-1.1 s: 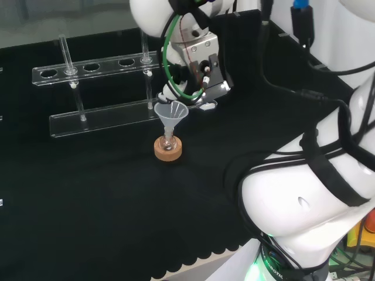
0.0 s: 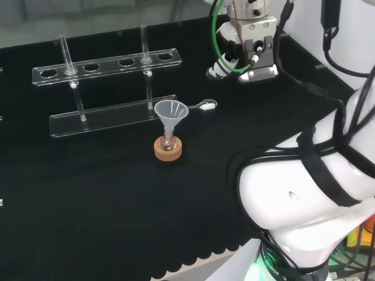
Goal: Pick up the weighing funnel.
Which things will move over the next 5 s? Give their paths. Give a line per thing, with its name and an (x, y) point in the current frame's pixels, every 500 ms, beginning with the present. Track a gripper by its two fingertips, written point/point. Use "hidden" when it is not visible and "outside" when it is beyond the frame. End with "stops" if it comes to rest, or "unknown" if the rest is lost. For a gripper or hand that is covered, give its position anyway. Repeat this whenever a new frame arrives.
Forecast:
robot gripper: (210, 76)/(216, 69) (215, 71)/(220, 64) (214, 79)/(218, 70) (210, 85)/(215, 76) (206, 98)/(211, 89) (204, 108)/(208, 98) (205, 110)/(209, 101) (205, 112)/(209, 102) stops

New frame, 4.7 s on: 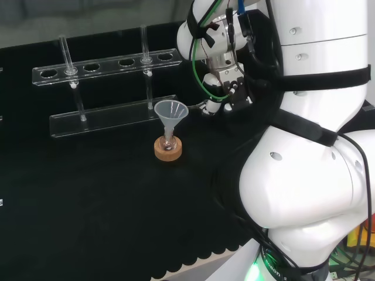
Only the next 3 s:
robot gripper: (206, 114)/(209, 104) (206, 114)/(209, 104) (207, 114)/(209, 105) (207, 114)/(209, 106) (207, 114)/(209, 106) (208, 110)/(211, 102) (210, 106)/(212, 97)

